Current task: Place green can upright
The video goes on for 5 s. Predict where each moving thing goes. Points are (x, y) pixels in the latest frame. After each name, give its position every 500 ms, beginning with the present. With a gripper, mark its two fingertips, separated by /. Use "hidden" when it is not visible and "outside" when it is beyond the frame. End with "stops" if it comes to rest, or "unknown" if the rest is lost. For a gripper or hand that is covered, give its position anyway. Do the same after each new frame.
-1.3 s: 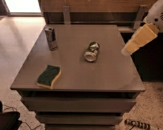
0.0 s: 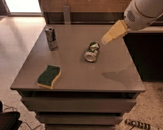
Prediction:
robot gripper: (104, 42)/(135, 25) (100, 38)/(136, 27) (97, 33)/(138, 29) (91, 31)/(133, 33) (85, 31)/(126, 35) (80, 34)/(119, 39) (78, 37)/(115, 44) (77, 41)/(112, 49) (76, 44)/(110, 53) (80, 47)/(105, 54) (83, 51)/(100, 55)

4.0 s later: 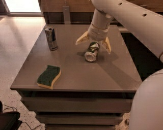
green can: (92, 52) (92, 52) (92, 52) (92, 51) (92, 51) (93, 51) (99, 50) (105, 48) (112, 44) (118, 39) (118, 34)
robot gripper: (76, 44)/(110, 53) (80, 47)/(105, 54) (83, 51)/(100, 55) (85, 51)/(98, 55) (85, 51)/(98, 55) (86, 50)/(99, 54) (91, 49)/(104, 54) (98, 46)/(110, 52) (105, 41)/(117, 47) (111, 37)/(121, 42) (110, 32)/(120, 36)

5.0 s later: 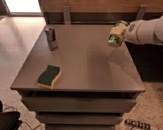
green can: (118, 34) (117, 29) (116, 27) (115, 26) (115, 25) (115, 24) (114, 26) (114, 29) (113, 32) (111, 35) (109, 38)
robot gripper: (110, 32)/(120, 36) (109, 28)/(119, 30) (108, 26)/(118, 27) (107, 26)/(117, 27) (108, 25)/(117, 25) (108, 25)/(117, 24) (108, 27)/(116, 24) (108, 31)/(116, 27) (107, 35)/(115, 30) (105, 38)/(114, 32) (103, 41)/(112, 35)

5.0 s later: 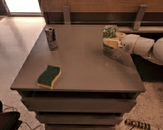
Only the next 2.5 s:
green can: (109, 38) (107, 41) (106, 42) (105, 43) stops
robot gripper: (103, 41)/(112, 35) (101, 44)/(110, 38) (100, 45)/(109, 39) (99, 45)/(108, 40) (99, 45)/(108, 40) (98, 46)/(108, 40)

